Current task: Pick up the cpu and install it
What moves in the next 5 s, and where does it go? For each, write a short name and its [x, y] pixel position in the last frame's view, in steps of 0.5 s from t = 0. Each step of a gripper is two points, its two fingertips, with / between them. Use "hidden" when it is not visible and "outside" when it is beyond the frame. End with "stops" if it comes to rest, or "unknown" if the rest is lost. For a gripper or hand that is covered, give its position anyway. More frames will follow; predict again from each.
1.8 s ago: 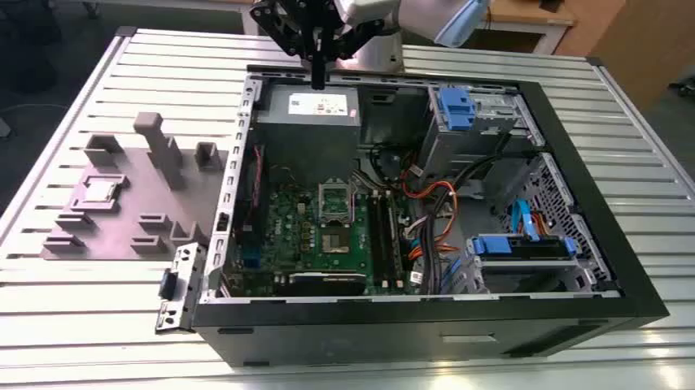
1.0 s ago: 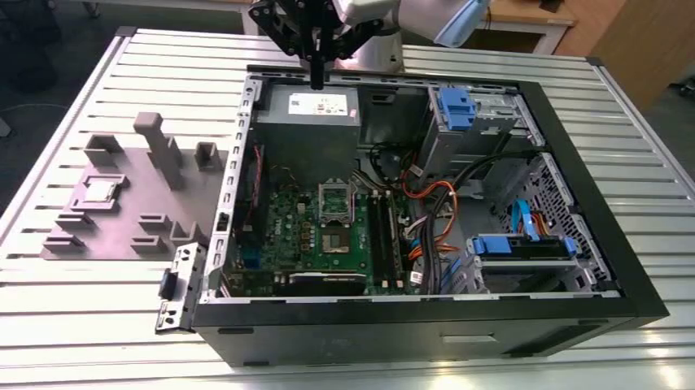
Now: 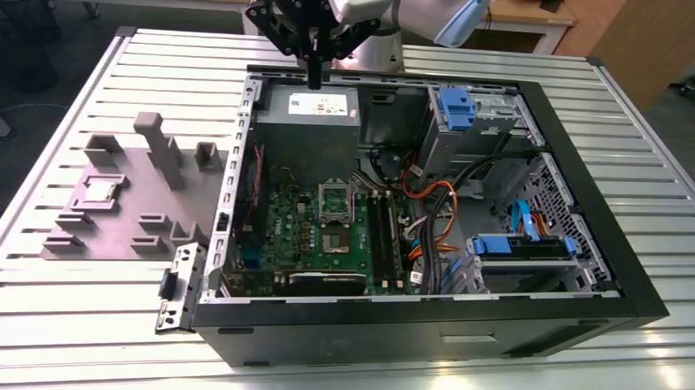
gripper: [317, 87]/[317, 87] [316, 87]/[316, 87] [312, 87]/[312, 87] [306, 87]/[306, 87] [305, 87]/[305, 87] [304, 87]/[304, 87] stops

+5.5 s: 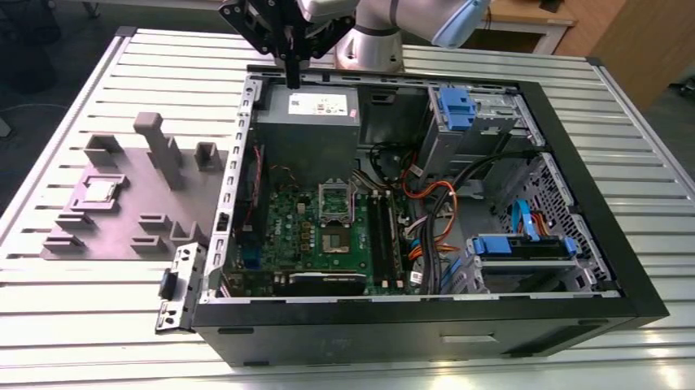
gripper: [296, 87]/[296, 87] [295, 86]/[294, 86] [293, 86]/[293, 86] [293, 86]/[293, 86] [291, 86]/[290, 86] [288, 86]/[288, 86] [286, 86]/[286, 86] [284, 86]/[284, 86] stops

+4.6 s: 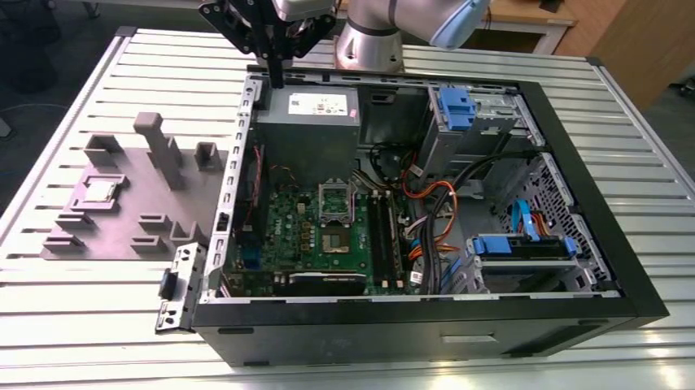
gripper: [281, 86]/[281, 86] [280, 86]/[280, 86] [278, 87]/[278, 87] [276, 87]/[276, 87] [273, 87]/[273, 87] [271, 87]/[271, 87] [269, 87]/[269, 87] [267, 87]/[267, 87] stops

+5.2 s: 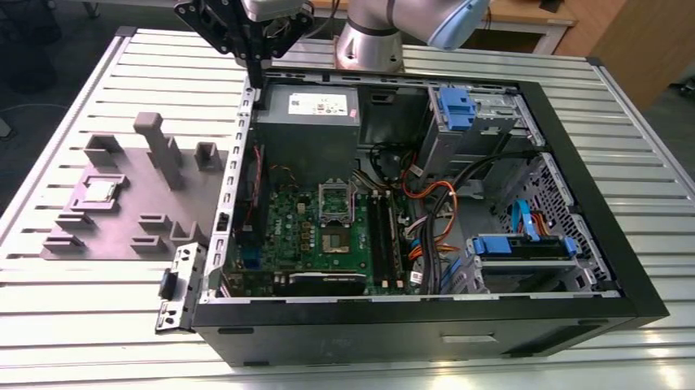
gripper: [262, 87]/[261, 87] [260, 87]/[260, 87] [260, 87]/[260, 87] [258, 87]/[258, 87] [255, 87]/[254, 87] [251, 87]/[251, 87] [251, 87]/[251, 87] stops

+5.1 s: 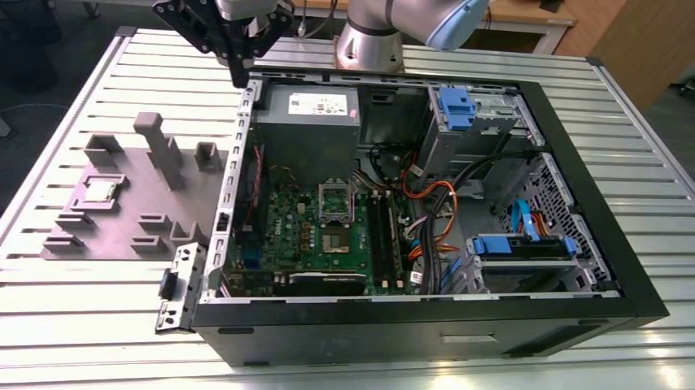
gripper: [245, 87]/[245, 87] [244, 87]/[243, 87] [241, 87]/[240, 87] [239, 87]/[238, 87] [238, 87]/[238, 87] [236, 87]/[236, 87] [235, 87]/[235, 87] [233, 87]/[233, 87] stops

